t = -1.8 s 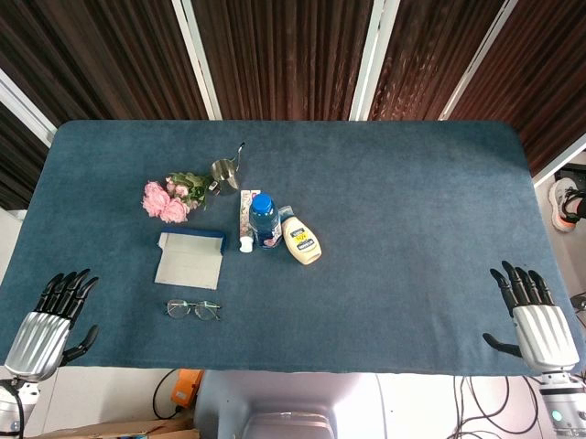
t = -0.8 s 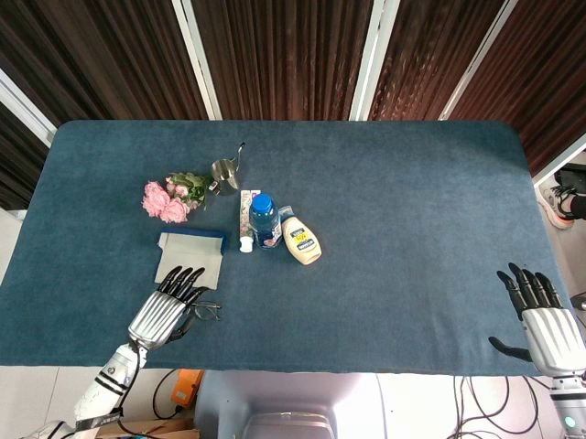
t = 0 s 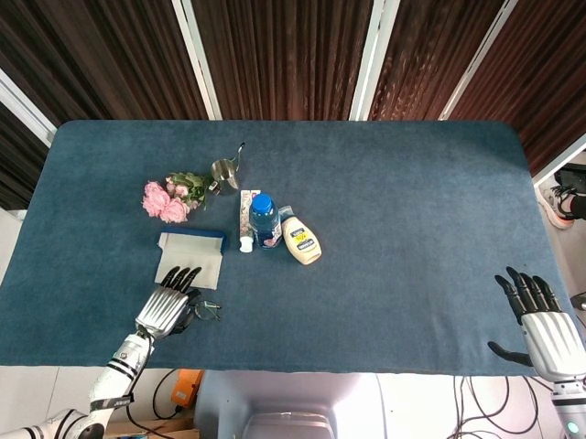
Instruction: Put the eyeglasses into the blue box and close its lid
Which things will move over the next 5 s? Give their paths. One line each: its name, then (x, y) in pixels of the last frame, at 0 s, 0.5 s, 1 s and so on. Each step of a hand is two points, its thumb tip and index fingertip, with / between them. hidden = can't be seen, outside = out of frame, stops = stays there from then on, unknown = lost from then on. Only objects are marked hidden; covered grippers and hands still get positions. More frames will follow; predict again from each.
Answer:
thin-framed eyeglasses: (193, 310) (192, 312) (186, 288) (190, 251) (186, 245) stops
left robot hand: (194, 307)/(199, 293) (193, 308)/(194, 296) (185, 286)/(186, 279) (188, 251)/(188, 244) (185, 245)/(185, 238) (186, 243)/(186, 237) (187, 240)/(187, 223) (183, 255)/(184, 228) (174, 278)/(181, 242) (168, 295)/(181, 256) (172, 293)/(185, 260)

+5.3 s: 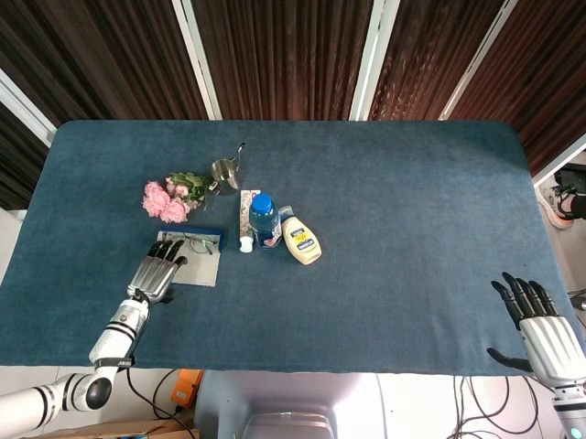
thin-framed eyeglasses: (190, 243) (190, 243) (189, 247) (189, 247) (191, 247) (195, 245) (197, 243) (200, 250) (202, 270) (203, 277) hidden
blue glasses box: (189, 256) (189, 256) (188, 258) (188, 259) (190, 258) (194, 255) (197, 249) (201, 252) (204, 270) stops
left robot hand: (172, 292)/(186, 261) (173, 290)/(184, 262) (173, 289)/(184, 265) (174, 289)/(184, 266) (176, 289)/(186, 266) (183, 285)/(191, 265) (190, 273)/(194, 263) (192, 270)/(194, 265) (189, 285)/(191, 280) (191, 280)/(192, 274) (194, 267)/(197, 257)

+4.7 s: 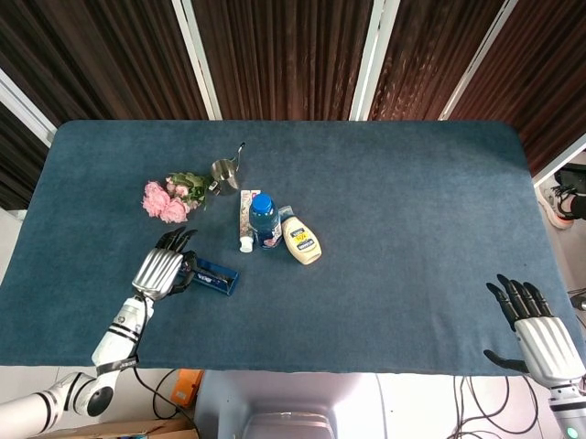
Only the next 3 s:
left robot hand: (193, 273)/(195, 266) (194, 263)/(198, 251) (192, 266)/(197, 222) (185, 282)/(198, 239) (186, 281)/(199, 251) (188, 281)/(200, 245) (132, 300)/(134, 255)

